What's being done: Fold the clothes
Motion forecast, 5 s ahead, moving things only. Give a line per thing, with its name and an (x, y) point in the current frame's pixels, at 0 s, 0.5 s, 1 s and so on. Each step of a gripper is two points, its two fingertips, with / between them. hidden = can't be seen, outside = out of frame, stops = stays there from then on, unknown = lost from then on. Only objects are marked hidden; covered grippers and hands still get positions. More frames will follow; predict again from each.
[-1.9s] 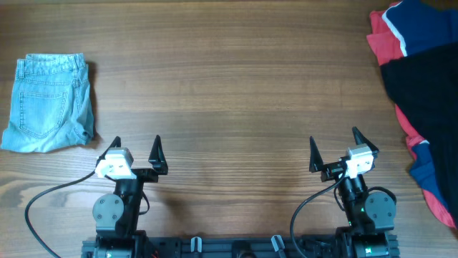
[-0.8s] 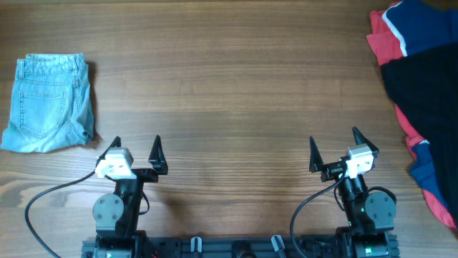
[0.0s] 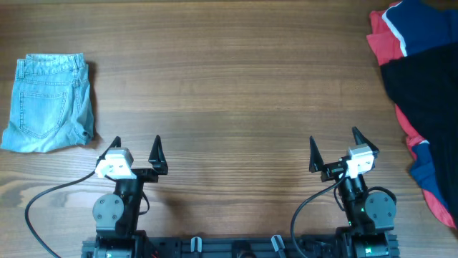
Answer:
black shorts: (432, 111) (432, 111) (432, 111) (432, 111) (432, 111) (432, 111) (432, 111) (432, 111) (413, 108) (315, 90) (315, 90)
robot's left gripper: (120, 137)/(157, 137) (129, 141)/(165, 143) (131, 138)/(168, 136) (137, 139)/(173, 138) (137, 135)/(172, 134) (136, 133)/(172, 132) (136, 131)/(172, 131) (136, 128)/(171, 128) stops
robot's right gripper: (313, 137)/(352, 128) (314, 135)/(350, 129) (313, 107)/(351, 105) (352, 69)/(388, 76) (375, 75)/(401, 84) (398, 82)/(398, 82) (391, 56)/(416, 65) (392, 74)/(392, 75) (390, 19)/(390, 19) (249, 48)/(288, 37) (358, 86)/(393, 100)

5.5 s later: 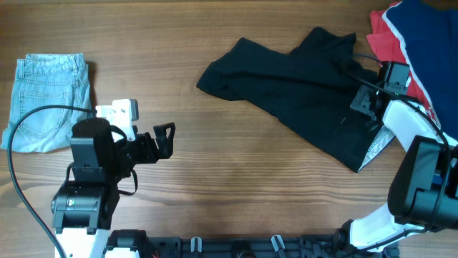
black shorts: (315, 91) (303, 86) (286, 90) (279, 97) (279, 97) (244, 96) (203, 94) (193, 94) stops
robot's left gripper: (137, 127)/(173, 126) (138, 126)/(173, 125) (137, 122)/(172, 121) (166, 130)/(196, 130) (210, 134)/(236, 131) (194, 117)/(194, 117) (144, 130)/(164, 106) (169, 176)/(196, 159) (186, 169)/(188, 168) (181, 181)/(192, 174) (177, 177)/(188, 170)
robot's right gripper: (365, 101)/(395, 114) (370, 106)/(370, 106) (218, 133)/(232, 122) (319, 100)/(350, 104) (332, 108)/(363, 115) (332, 108)/(363, 116) (332, 108)/(363, 116) (331, 111)/(363, 119) stops

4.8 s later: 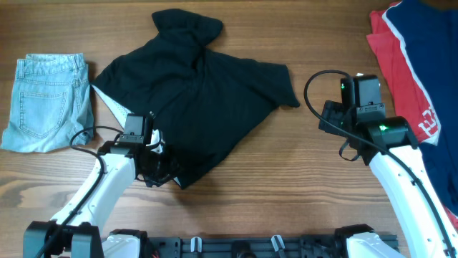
black shorts: (192, 95) (192, 95) (192, 103) (189, 110) stops
robot's left gripper: (177, 175)/(188, 168) (182, 171)/(192, 165) (189, 186)/(189, 186) (165, 184)/(165, 184) (163, 184)/(163, 184) (163, 184)/(163, 184) (162, 175)/(162, 175) (158, 173)/(158, 173) stops
robot's right gripper: (330, 114)/(361, 121) (330, 115)/(361, 122) (327, 114)/(356, 119) (287, 122)/(310, 123) (274, 132)/(292, 134) (290, 136)/(291, 136) (331, 125)/(341, 129) (284, 146)/(303, 142) (281, 139)/(299, 133) (272, 130)/(286, 123) (278, 127)/(279, 127)

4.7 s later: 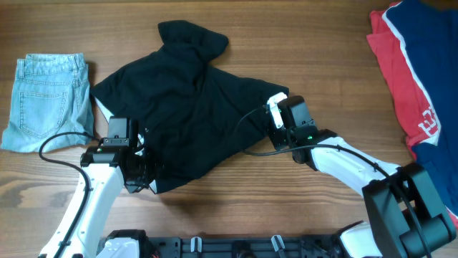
black shorts: (188, 109) (192, 113) (235, 112) (338, 172) (335, 175) (335, 175) (335, 175) (335, 175) (335, 176) (313, 167) (278, 153)
robot's left gripper: (158, 173)/(158, 173) (158, 174)/(158, 174) (150, 114)/(150, 114) (95, 89)/(95, 89) (175, 95)/(175, 95) (241, 118)/(259, 125) (285, 140)/(296, 159) (295, 139)/(305, 160) (299, 162)/(301, 166) (268, 139)/(269, 140) (158, 134)/(158, 134)
robot's right gripper: (271, 127)/(283, 121) (309, 126)/(309, 126) (373, 102)/(373, 102) (422, 84)/(423, 84) (380, 73)/(381, 73) (380, 74)/(381, 74) (384, 77)/(385, 77) (384, 78)/(385, 78) (384, 79)/(385, 79) (390, 84)/(390, 84) (439, 120)/(439, 120)

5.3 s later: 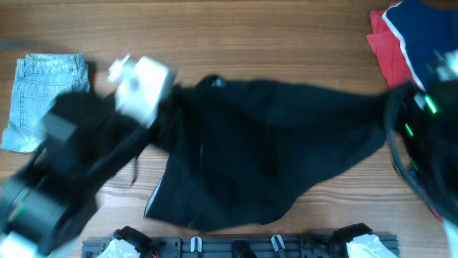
black shorts: (256, 144) (267, 47) (258, 52) (244, 91) (241, 111) (241, 125) stops
robot's left gripper: (183, 89)/(183, 89) outside (172, 105)/(172, 105) (165, 149)/(165, 149) (151, 162)/(170, 163) (176, 122)/(180, 122) (206, 101)/(206, 101) (207, 109)/(207, 109) stops
robot's right gripper: (406, 83)/(406, 83) outside (352, 94)/(352, 94) (347, 146)/(347, 146) (356, 152)/(376, 158) (328, 117)/(346, 120) (295, 78)/(310, 80) (289, 68)/(301, 70) (254, 70)/(260, 68) (334, 62)/(334, 62) (297, 86)/(302, 86)

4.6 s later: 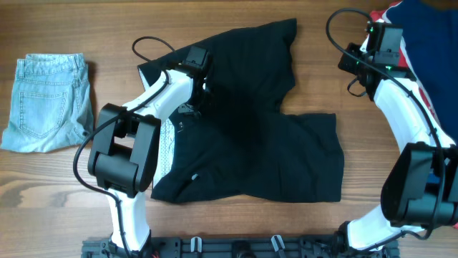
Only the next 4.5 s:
black shorts: (241, 124) (241, 124) (244, 123) (270, 118) (288, 115) (310, 112) (316, 112) stops
robot's left gripper: (205, 110)/(205, 110) (204, 111)/(204, 111) (204, 111)/(204, 111) (206, 111)/(206, 111) (207, 113)/(207, 113) (206, 114)/(206, 114) (229, 109)/(233, 108) (251, 111)/(262, 111) (258, 119)/(267, 119) (264, 115)/(270, 115)
robot's right gripper: (352, 55)/(353, 56) (284, 89)/(291, 89) (266, 82)/(276, 79) (314, 75)/(314, 75) (354, 75)/(354, 75) (377, 85)/(394, 89) (365, 105)/(383, 111) (335, 126)/(353, 131) stops

